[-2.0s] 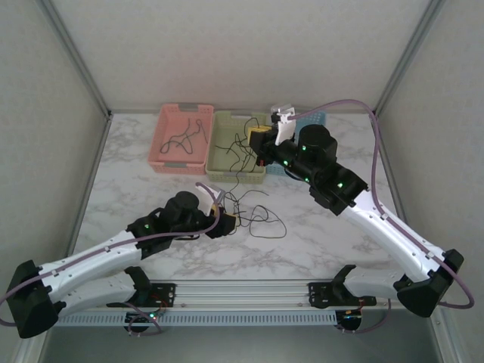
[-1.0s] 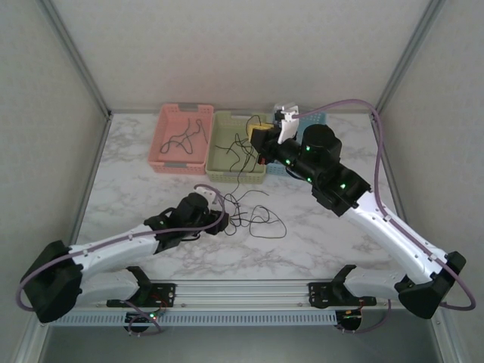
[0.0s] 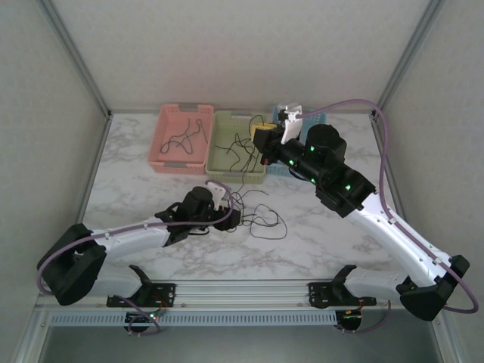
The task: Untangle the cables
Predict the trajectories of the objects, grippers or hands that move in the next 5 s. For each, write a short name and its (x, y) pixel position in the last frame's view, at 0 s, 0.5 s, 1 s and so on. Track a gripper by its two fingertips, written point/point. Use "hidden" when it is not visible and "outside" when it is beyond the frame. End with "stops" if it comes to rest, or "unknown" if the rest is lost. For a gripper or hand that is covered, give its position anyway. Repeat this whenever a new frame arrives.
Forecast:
black cable: (249, 161) (250, 161) (248, 146) (246, 120) (244, 94) (242, 109) (242, 137) (240, 154) stops
black cable: (240, 212) (240, 211) (227, 208) (208, 203) (189, 198) (185, 197) (186, 197) (192, 195) (197, 191) (202, 186) (206, 173)
black cable: (244, 216) (243, 215) (232, 212) (214, 208) (196, 204) (192, 203) (193, 203) (197, 203) (202, 200) (206, 197) (209, 195)
black cable: (259, 216) (259, 216) (257, 215) (253, 215) (250, 215) stops
robot's left gripper: (226, 209)/(239, 213) (227, 211)/(236, 214) (211, 199)/(212, 199) (178, 200)/(178, 200) (179, 199)/(179, 199) (178, 198)/(178, 198) (179, 198)/(180, 198) (187, 194)/(187, 194) (193, 184)/(193, 184) (200, 186)/(200, 186) (194, 187)/(208, 190)
robot's right gripper: (252, 127)/(252, 127) (252, 126)/(253, 126) (269, 115)/(270, 115) (417, 83)/(418, 83) (267, 78)/(268, 78) (247, 63)/(248, 63) (239, 97)/(240, 97) (227, 117)/(243, 116) (231, 151)/(239, 140) (206, 188)/(209, 179) (208, 175)/(208, 175)

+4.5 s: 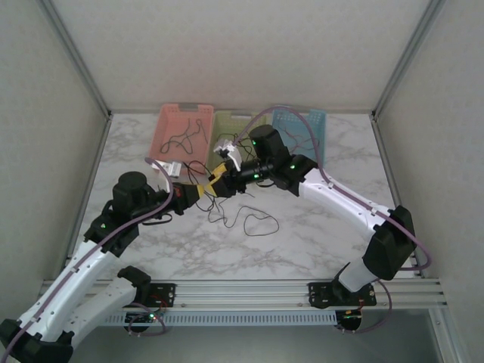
black cable: (202, 186) (206, 173) (210, 160) (214, 148) (215, 140) (255, 92) (239, 127) (237, 138) (237, 144) stops
black cable: (206, 197) (209, 195) (212, 193) (213, 189) (210, 181) (193, 193) (184, 189) (197, 185) (215, 181) (219, 170) (220, 158)
robot's left gripper: (200, 186)/(200, 186) (194, 187)/(208, 190) (198, 185)/(211, 192) (220, 183)/(231, 192) (225, 186)/(225, 187) (195, 202)/(196, 202) (185, 198)/(185, 198) (191, 197)/(191, 197) (213, 195)/(214, 195) (225, 200)/(225, 200) (216, 197)/(229, 204)
robot's right gripper: (206, 188)/(209, 180) (209, 174)/(209, 174) (218, 145)/(218, 144) (216, 145)/(217, 145) (217, 142)/(217, 142) (267, 75)/(268, 75) (243, 108)/(243, 108) (236, 126)/(249, 125) (243, 141)/(253, 126) (227, 174)/(231, 156) (227, 164)/(227, 164)

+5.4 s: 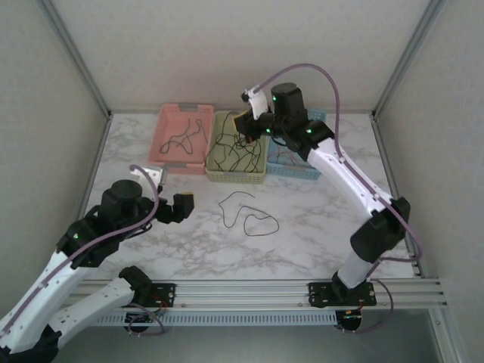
black cable: (223, 139) (229, 148) (233, 152) stops
black cable: (249, 215) (249, 215) (249, 215) (249, 215) (249, 215) (247, 215) (243, 161) (238, 108) (235, 119) (238, 142) (240, 147)
robot's left gripper: (160, 188)/(189, 193) (155, 194)/(184, 199) (155, 194)/(184, 199) (153, 194)/(182, 199) (153, 195)/(182, 200) (153, 195)/(182, 200) (153, 196)/(182, 200) (153, 196)/(182, 201) (153, 196)/(182, 201) (153, 197)/(182, 201) (142, 183)/(173, 178)
robot's right gripper: (233, 119)/(233, 119) (235, 121)/(241, 121) (239, 122)/(255, 118) (250, 199)/(263, 192) (253, 213)/(265, 206) (253, 213)/(257, 210) (246, 176)/(247, 176) (246, 92)/(246, 92) (242, 101)/(242, 101) (239, 128)/(251, 124) (274, 126)/(293, 123)

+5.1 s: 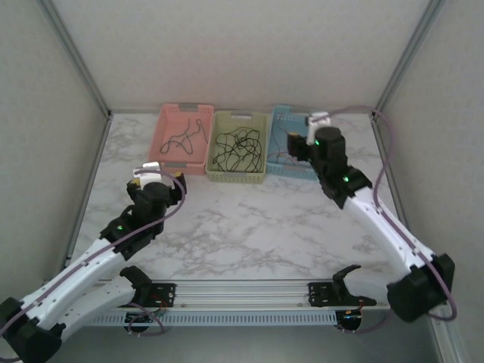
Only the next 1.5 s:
robot's left gripper: (140, 179)/(172, 174) (117, 193)/(145, 184) (136, 179)/(162, 175) (136, 178)/(161, 173)
robot's right gripper: (292, 134)/(312, 132) (328, 176)/(345, 180) (327, 177)/(343, 181) (321, 173)/(346, 177)

